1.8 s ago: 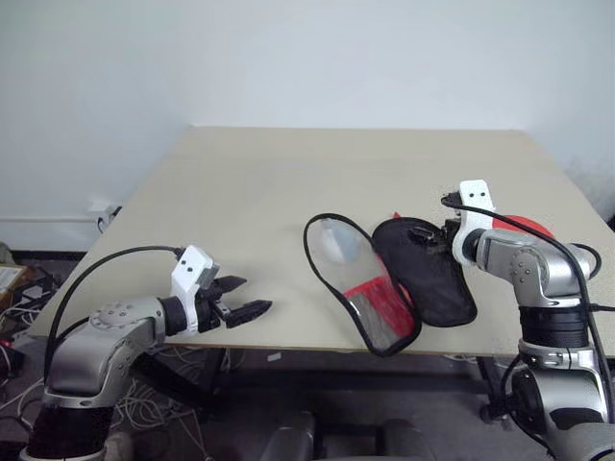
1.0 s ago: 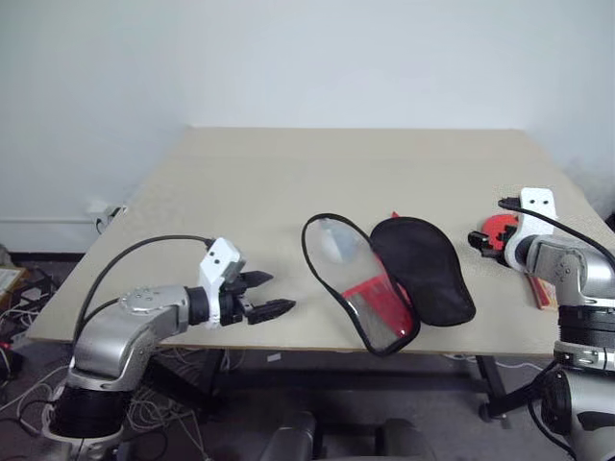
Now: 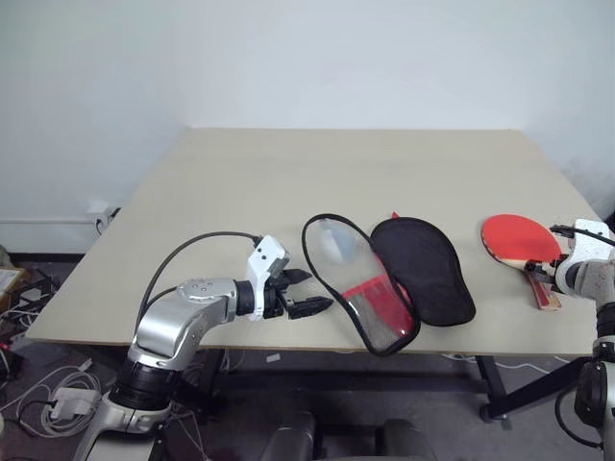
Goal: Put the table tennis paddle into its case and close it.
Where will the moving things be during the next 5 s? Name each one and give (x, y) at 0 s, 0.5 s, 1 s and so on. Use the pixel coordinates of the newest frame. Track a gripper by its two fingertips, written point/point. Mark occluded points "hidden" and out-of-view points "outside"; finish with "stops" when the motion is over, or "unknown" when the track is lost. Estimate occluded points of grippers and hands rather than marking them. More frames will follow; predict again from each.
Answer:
red table tennis paddle: (522, 253) (522, 253) (523, 252) (473, 232) (433, 240) (419, 255) stops
red and black paddle case: (389, 279) (389, 279) (389, 279) (389, 279) (389, 279) (389, 280) (389, 280) (390, 279) (390, 279) (390, 279) (404, 270)
left gripper: (333, 301)/(312, 275) (332, 300)/(311, 275) (331, 300)/(310, 275) (331, 298)/(310, 273) (330, 297)/(310, 273) (328, 299)/(309, 274) (328, 300)/(307, 275) (328, 300)/(307, 276) (325, 307)/(307, 280) (331, 313)/(315, 285) (372, 289)/(355, 259)
right gripper: (526, 264)/(554, 260) (516, 273)/(545, 266) (519, 273)/(539, 267) (475, 258)/(493, 253) (442, 268)/(459, 261) (430, 283)/(447, 275) (425, 286)/(445, 276) (421, 291)/(449, 272) (435, 271)/(459, 250) (447, 269)/(466, 245) (456, 247)/(476, 227)

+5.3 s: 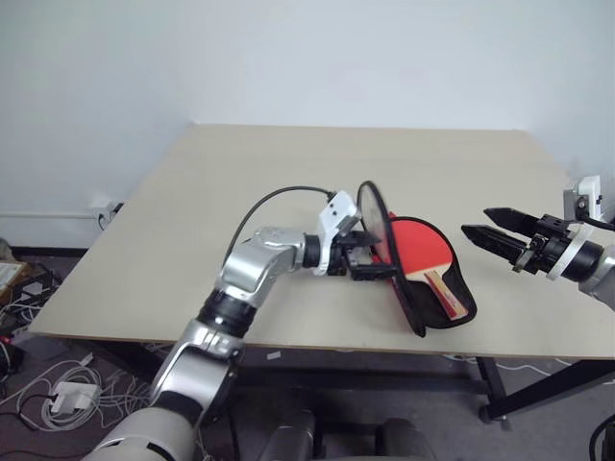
red table tennis paddle: (415, 258) (415, 258) (415, 258) (415, 258) (415, 258) (415, 258) (416, 259) (420, 260) (424, 261) (426, 264) (423, 277)
red and black paddle case: (414, 263) (422, 262) (423, 264) (423, 267) (424, 269) (424, 270) (425, 270) (428, 272) (431, 273) (432, 277) (429, 292)
left gripper: (399, 270)/(381, 239) (422, 261)/(401, 235) (428, 258)/(405, 235) (420, 271)/(402, 258) (413, 283)/(400, 281) (413, 272)/(388, 280) (420, 268)/(394, 277) (421, 274)/(400, 279) (408, 277)/(400, 279) (401, 280)/(397, 282) (395, 292)/(392, 292)
right gripper: (461, 227)/(483, 210) (472, 213)/(497, 202) (480, 208)/(504, 199) (474, 214)/(500, 205) (469, 219)/(496, 211) (469, 218)/(497, 211) (468, 221)/(497, 216) (463, 216)/(492, 211) stops

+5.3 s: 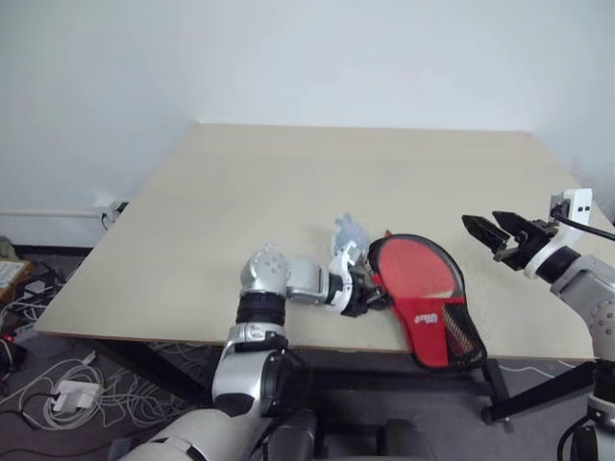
red table tennis paddle: (421, 284) (405, 310) stops
red and black paddle case: (428, 301) (413, 329) (411, 328) stops
blue and white plush zipper charm: (350, 239) (331, 266) (327, 270) (326, 270) (326, 271) (326, 271) (327, 270) (327, 266) (332, 251) (341, 229) (362, 214)
left gripper: (392, 300)/(389, 298) (378, 330)/(375, 327) (380, 328)/(371, 327) (355, 289)/(343, 284) (321, 243)/(307, 231) (336, 264)/(319, 243) (343, 275)/(324, 250) (337, 267)/(324, 252) (338, 247)/(331, 242) (347, 225)/(340, 220) (369, 210)/(361, 205)
right gripper: (462, 215)/(492, 212) (456, 217)/(485, 213) (452, 220)/(480, 215) (418, 245)/(437, 239) (377, 275)/(383, 268) (373, 281)/(378, 276) (371, 285)/(377, 280) (371, 286)/(376, 281) (371, 286)/(376, 281) stops

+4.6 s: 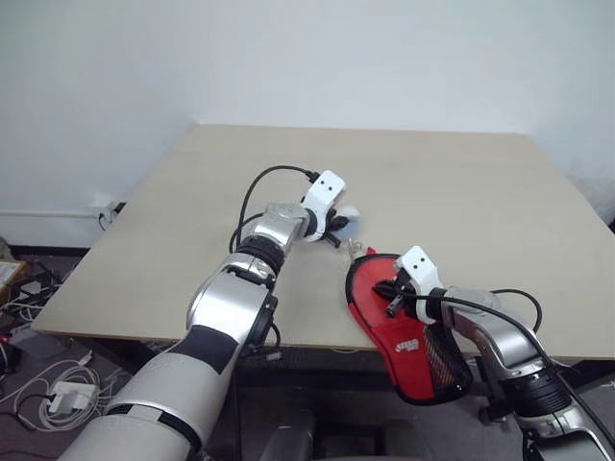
blue and white plush zipper charm: (343, 225) (367, 211) (406, 230) (417, 244) (411, 239) (406, 234) (402, 233) (400, 234) (402, 235) (425, 235) (455, 244)
left gripper: (349, 220)/(342, 215) (374, 207)/(366, 203) (412, 230)/(405, 223) (437, 242)/(421, 220) (417, 266)/(402, 242) (396, 289)/(382, 264) (398, 301)/(386, 276) (398, 307)/(385, 282) stops
right gripper: (372, 288)/(377, 283) (375, 290)/(380, 285) (376, 292)/(381, 287) (374, 292)/(379, 287) (378, 270)/(393, 259) (382, 247)/(408, 230) (379, 225)/(409, 213) (380, 228)/(405, 219) (388, 235)/(407, 228) (416, 233)/(431, 228) (450, 242)/(463, 238)

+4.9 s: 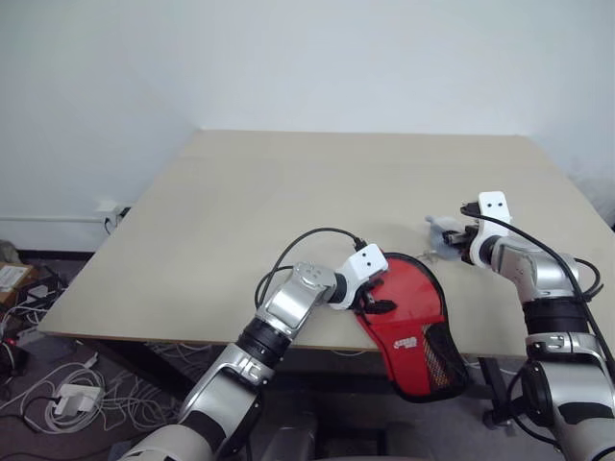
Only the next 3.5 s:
red table tennis paddle: (406, 305) (413, 307) (417, 308) (431, 315) (450, 323) (449, 322) (442, 317) (436, 315)
red and black paddle case: (411, 325) (418, 327) (422, 327) (436, 334) (456, 343) (455, 341) (448, 336) (443, 334)
blue and white plush zipper charm: (448, 237) (485, 272) (496, 320) (530, 372) (566, 416) (501, 423) (470, 416) (494, 419)
left gripper: (397, 305)/(384, 280) (403, 306)/(389, 281) (406, 306)/(393, 281) (413, 308)/(399, 283) (419, 309)/(405, 284) (415, 305)/(402, 280) (375, 311)/(364, 285) (316, 325)/(308, 297)
right gripper: (442, 235)/(455, 230) (480, 270)/(491, 266) (490, 320)/(502, 309) (526, 374)/(537, 360) (562, 420)/(572, 403) (553, 417)/(564, 385) (510, 358)/(524, 327) (451, 303)/(468, 275)

